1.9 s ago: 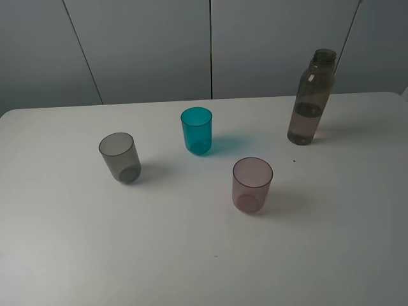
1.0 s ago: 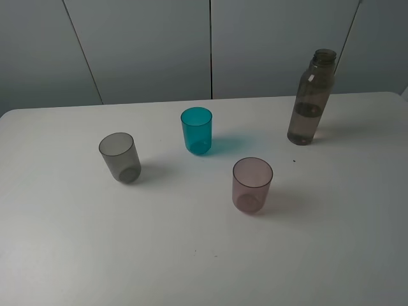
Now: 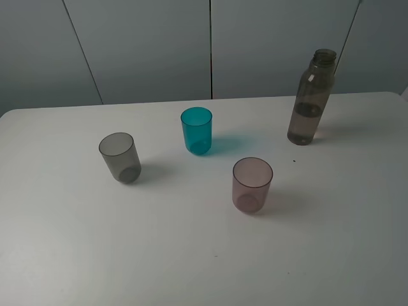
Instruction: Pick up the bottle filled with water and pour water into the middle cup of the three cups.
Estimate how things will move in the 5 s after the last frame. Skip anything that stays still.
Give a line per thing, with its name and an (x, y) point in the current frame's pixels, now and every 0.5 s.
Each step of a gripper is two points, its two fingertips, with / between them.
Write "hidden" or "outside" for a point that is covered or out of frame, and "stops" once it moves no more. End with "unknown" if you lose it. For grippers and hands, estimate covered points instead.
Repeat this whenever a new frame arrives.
black robot gripper: outside outside outside (317, 70)/(319, 63) (312, 104)/(315, 99) (298, 130)/(301, 126) (288, 129)/(292, 126) (287, 122)/(299, 119) (288, 115)/(313, 111) (285, 110)/(319, 106) (282, 106)/(320, 102)

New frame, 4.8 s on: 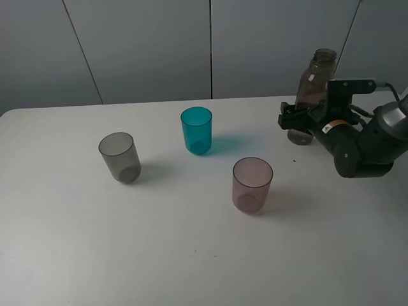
smoky translucent bottle: (311, 98) (311, 98) (311, 98) (309, 98) (302, 89) (276, 74) (247, 62) (238, 64) (239, 81) (243, 88) (247, 88)
black robot gripper: (282, 106)/(321, 103) (280, 106)/(319, 102) (279, 105)/(318, 102) (281, 104)/(317, 102) (279, 98)/(311, 96) (254, 87)/(286, 84) (231, 80)/(260, 68) (230, 85)/(251, 63) (234, 100)/(248, 70) (241, 106)/(249, 72) (249, 107)/(252, 70)

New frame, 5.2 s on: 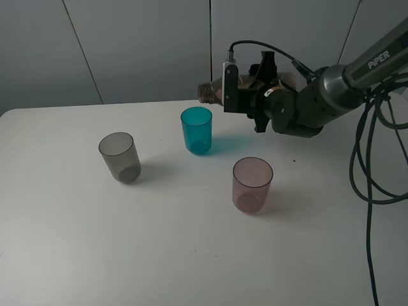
smoky translucent bottle: (249, 87) (249, 87) (250, 87) (251, 87) (251, 85) (248, 80) (247, 79) (243, 77) (239, 72) (235, 71) (235, 72)
black robot gripper: (251, 106)/(252, 69) (254, 106)/(251, 69) (256, 105)/(250, 68) (258, 104)/(248, 68) (259, 103)/(247, 67) (258, 97)/(245, 62) (258, 96)/(244, 62) (255, 95)/(238, 61) (251, 89)/(233, 56) (249, 86)/(228, 55) (242, 91)/(237, 52)

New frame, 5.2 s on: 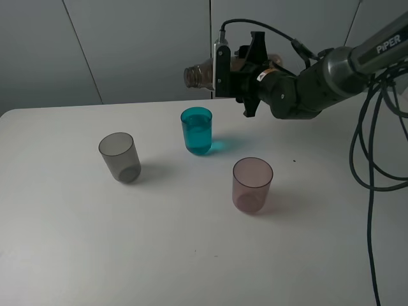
smoky translucent bottle: (235, 72) (255, 48) (266, 66) (263, 83) (262, 91) (262, 95) stops
black robot gripper: (239, 93)/(242, 51) (241, 66)/(268, 49) (245, 80)/(278, 75) (243, 96)/(275, 91) (242, 102)/(273, 98) (241, 107)/(275, 102) (248, 115)/(286, 107) (263, 120)/(297, 115) outside outside outside

